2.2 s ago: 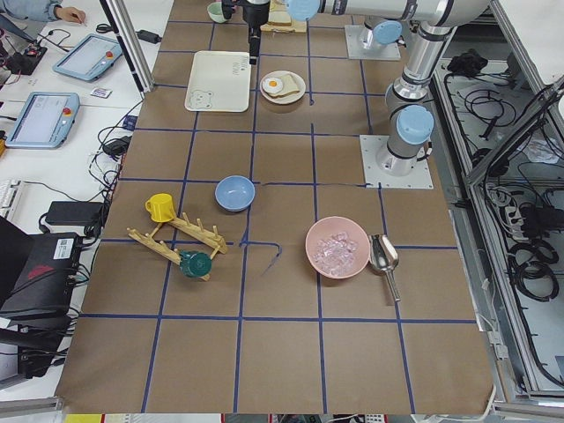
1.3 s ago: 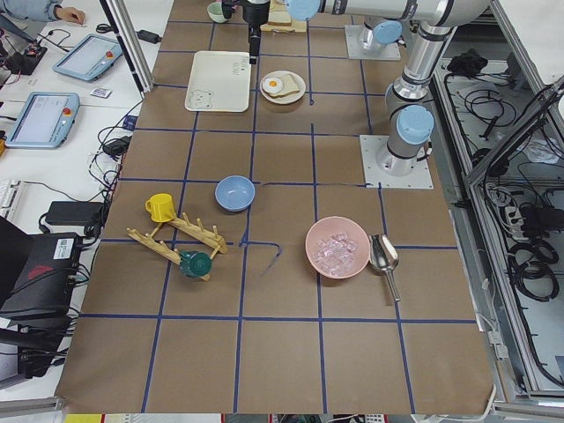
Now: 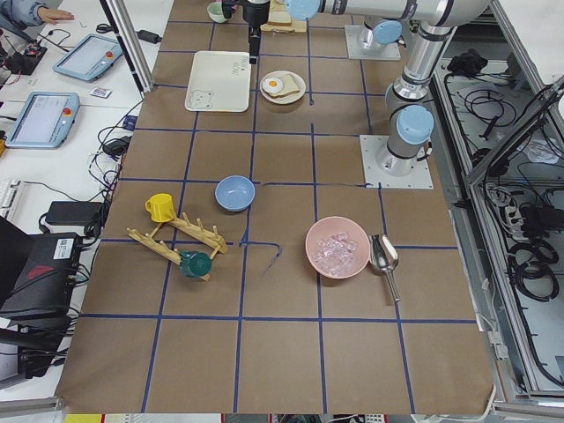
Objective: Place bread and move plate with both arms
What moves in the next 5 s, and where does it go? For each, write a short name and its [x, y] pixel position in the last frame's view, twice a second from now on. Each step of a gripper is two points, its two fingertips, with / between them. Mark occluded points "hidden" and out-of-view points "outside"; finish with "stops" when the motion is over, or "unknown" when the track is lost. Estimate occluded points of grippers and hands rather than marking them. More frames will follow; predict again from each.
robot's right gripper: outside outside outside outside outside [269, 8]/outside [268, 16]/[274, 5] [268, 21]/[273, 11] [268, 22]/[273, 14] [268, 23]/[272, 16] [269, 22]/[271, 19]

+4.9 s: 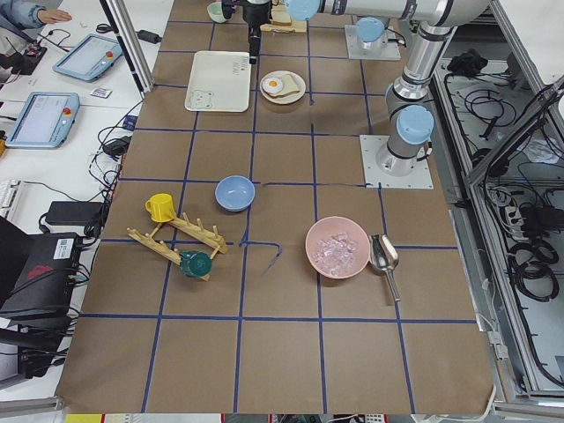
bread slice with brown crust: [279, 18] [278, 17] [277, 15] [276, 12] [274, 9] [274, 22] [273, 43] [276, 60] [284, 69] [283, 75] [277, 77]
robot's right gripper: [269, 23]/[271, 18] [269, 21]/[270, 20] [267, 14]/[268, 13] [266, 1]/[266, 0] outside [258, 14]/[259, 13] [260, 37]/[262, 35] [267, 55]/[268, 54] [275, 68]/[276, 66] [275, 70]/[276, 69] [264, 72]/[267, 68]

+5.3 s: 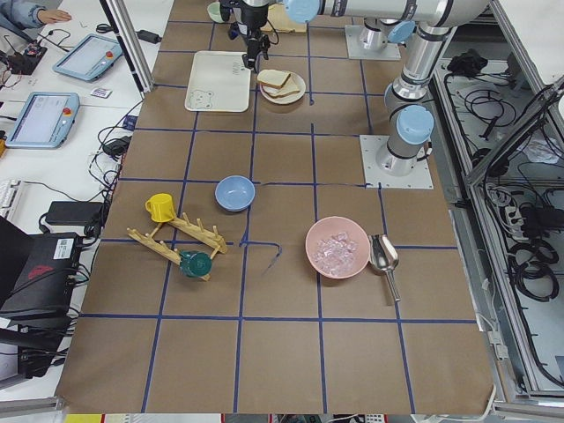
robot's left gripper: [252, 68]/[251, 50] [252, 68]/[252, 50] [252, 67]/[252, 49] [252, 67]/[252, 49] [254, 68]/[254, 50] [254, 68]/[254, 50] [254, 68]/[254, 50] [254, 68]/[254, 50] [254, 68]/[254, 50] [255, 68]/[255, 50] [266, 75]/[263, 58]
robot's right gripper: [258, 73]/[267, 61] [250, 57]/[261, 44] [247, 33]/[257, 21] [246, 10]/outside outside outside outside stops

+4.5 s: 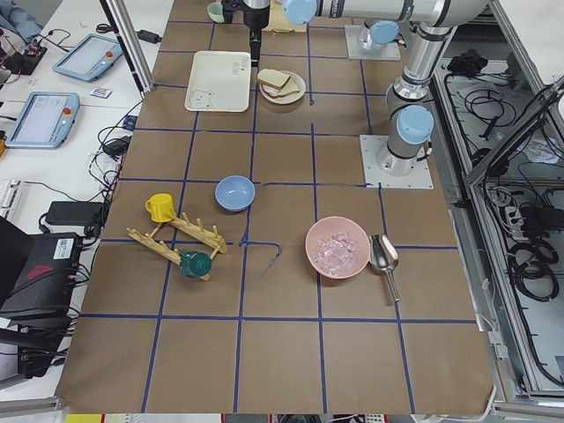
bread slice with brown crust: [273, 78] [273, 78] [273, 78] [273, 78] [273, 78] [273, 78] [273, 78] [271, 76] [268, 72] [265, 68] [264, 65]
round cream plate: [283, 87] [283, 87] [283, 87] [283, 87] [283, 87] [282, 87] [282, 87] [280, 85] [277, 81] [274, 77] [262, 73]
bread slice with fried egg: [281, 85] [281, 85] [281, 85] [281, 85] [281, 85] [280, 85] [280, 85] [278, 83] [275, 79] [272, 75] [260, 71]
robot's left gripper: [255, 68]/[254, 50] [265, 75]/[262, 57] [279, 89]/[274, 72] [288, 99]/[283, 82] [289, 105]/[285, 90] [289, 107]/[285, 93] [289, 106]/[286, 97] [288, 101]/[288, 100] [286, 98]/[286, 98] [282, 94]/[282, 93] [273, 88]/[273, 87]

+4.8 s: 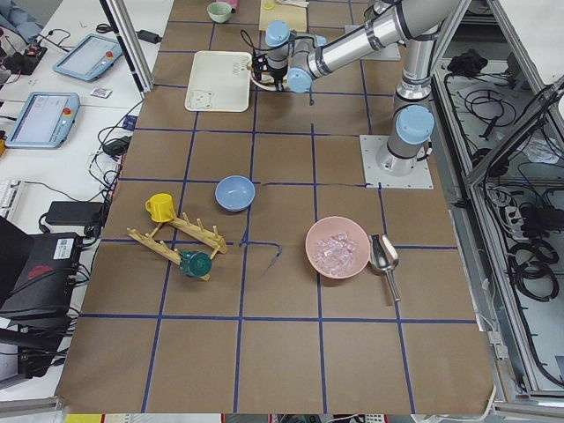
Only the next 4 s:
bread slice with brown crust: [264, 65] hidden hidden hidden hidden hidden hidden [208, 69] [208, 69]
round cream plate: [272, 75] [250, 70] [227, 65] [214, 66] [214, 73] [215, 80] stops
bread slice with fried egg: [271, 73] [248, 69] [225, 64] [212, 65] [213, 72] [214, 79] stops
robot's left gripper: [278, 90]/[278, 89] [260, 83]/[260, 82] [227, 74]/[227, 73] [213, 88]/[212, 87] [217, 95]/[216, 94] [221, 96]/[220, 90] [214, 92]/[211, 73] [220, 81]/[221, 62] [247, 59]/[249, 42]

